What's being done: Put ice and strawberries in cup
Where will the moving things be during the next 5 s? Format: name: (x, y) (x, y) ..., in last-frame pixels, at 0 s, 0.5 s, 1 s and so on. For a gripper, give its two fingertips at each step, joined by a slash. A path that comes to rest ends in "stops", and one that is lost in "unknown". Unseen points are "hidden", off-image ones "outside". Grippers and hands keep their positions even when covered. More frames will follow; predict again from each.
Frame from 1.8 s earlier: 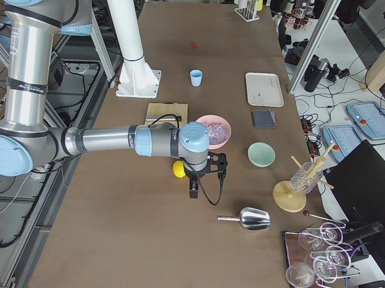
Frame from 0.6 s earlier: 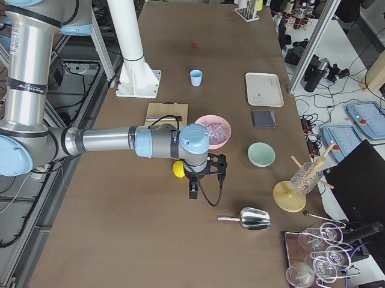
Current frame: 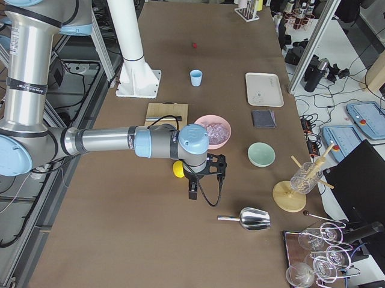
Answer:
robot's right gripper: (195, 174)/(194, 195) (195, 174)/(194, 195) (196, 174)/(194, 195) (196, 173)/(195, 194) (197, 172)/(196, 193) (198, 171)/(197, 193) (198, 171)/(198, 192) (200, 163)/(201, 184) (208, 144)/(211, 163) (217, 126)/(219, 143) (220, 114)/(219, 129)

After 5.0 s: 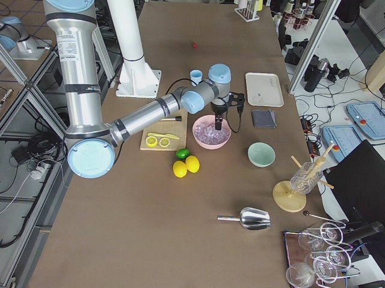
clear ice cube: (211, 136) (211, 136) (211, 136) (211, 136) (211, 136) (211, 136) (211, 133) (213, 126) (212, 106) (208, 85) (199, 73)
robot's right gripper: (220, 114)/(218, 129) (217, 118)/(214, 131) (215, 121)/(212, 134) (213, 125)/(211, 135) (212, 128)/(210, 137) (212, 130)/(211, 136) (212, 130)/(211, 134) (216, 121)/(215, 125) (217, 101)/(217, 105) (210, 79)/(209, 83) (201, 68)/(201, 72)

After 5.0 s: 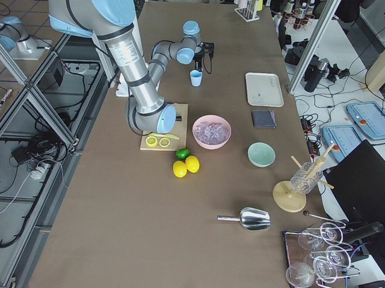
robot's right gripper: (201, 67)/(200, 71) (198, 68)/(198, 72) (198, 65)/(197, 73) (204, 61)/(202, 73) (216, 78)/(215, 90) (220, 97)/(220, 110) (216, 113)/(217, 126) (212, 117)/(214, 129) (210, 119)/(211, 131) (208, 122)/(210, 133) (208, 126)/(209, 134)

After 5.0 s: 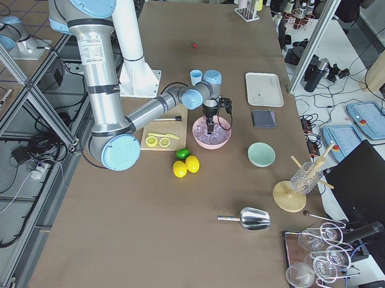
clear ice cube: (209, 134) (211, 127) (212, 120) (206, 96) (200, 72) (198, 69) (197, 72) (196, 74) hidden hidden hidden
robot's right gripper: (208, 127)/(209, 134) (209, 127)/(210, 130) (212, 115)/(212, 119) (211, 86)/(211, 89) (201, 65)/(201, 67) (196, 66)/(195, 69) (198, 69)/(198, 71) (199, 70)/(198, 73) (199, 61)/(198, 71) (212, 64)/(210, 75) (221, 90)/(223, 102)

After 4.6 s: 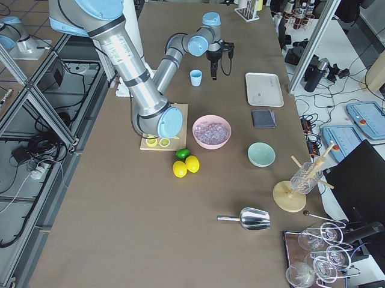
robot's right gripper: (216, 69)/(215, 80) (222, 97)/(224, 108) (219, 113)/(224, 126) (217, 121)/(223, 134) (217, 124)/(223, 137) (216, 123)/(220, 136) (215, 123)/(219, 136) (217, 127)/(221, 140) (217, 129)/(219, 139) (216, 131)/(218, 140) (215, 133)/(217, 140)

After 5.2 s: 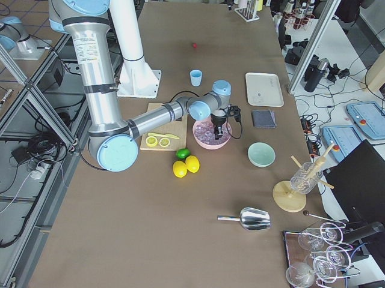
clear ice cube: (216, 139) (216, 130) (216, 121) (215, 113) (211, 88) (204, 78) (196, 73) (195, 75) hidden hidden hidden
robot's right gripper: (216, 134)/(217, 139) (216, 132)/(217, 136) (216, 126)/(217, 130) (217, 109)/(218, 113) (213, 80)/(213, 85) (202, 69)/(202, 73) (199, 70)/(199, 74) (197, 69)/(196, 73) (197, 68)/(197, 72) (198, 64)/(198, 74) (207, 62)/(206, 74)

